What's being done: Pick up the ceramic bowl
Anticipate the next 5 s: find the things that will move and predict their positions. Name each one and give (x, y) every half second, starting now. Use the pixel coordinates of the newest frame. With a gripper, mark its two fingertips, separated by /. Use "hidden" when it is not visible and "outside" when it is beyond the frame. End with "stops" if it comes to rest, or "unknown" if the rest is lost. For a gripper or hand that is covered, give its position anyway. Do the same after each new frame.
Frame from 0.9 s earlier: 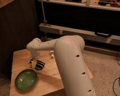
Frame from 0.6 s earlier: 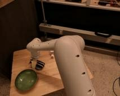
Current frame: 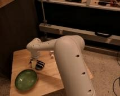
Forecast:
green ceramic bowl: (26, 80) (26, 80) (26, 80) (26, 80) (26, 80) (26, 80) (26, 80) (26, 80) (26, 80) (25, 81) (24, 83)
robot's right gripper: (33, 67)/(39, 57) (33, 67)/(39, 57) (33, 67)/(39, 57) (32, 68)/(38, 57) (29, 70)/(35, 58) (29, 67)/(36, 57) (28, 64)/(38, 58) (22, 72)/(33, 64) (22, 77)/(32, 70) (22, 79)/(31, 71) (25, 79)/(31, 74)

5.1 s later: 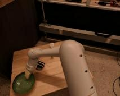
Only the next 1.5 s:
green ceramic bowl: (24, 83) (21, 82) (19, 81) (18, 81)
robot's right gripper: (26, 78)/(30, 75) (27, 77)/(30, 75) (27, 73)/(27, 72) (23, 71)/(24, 71)

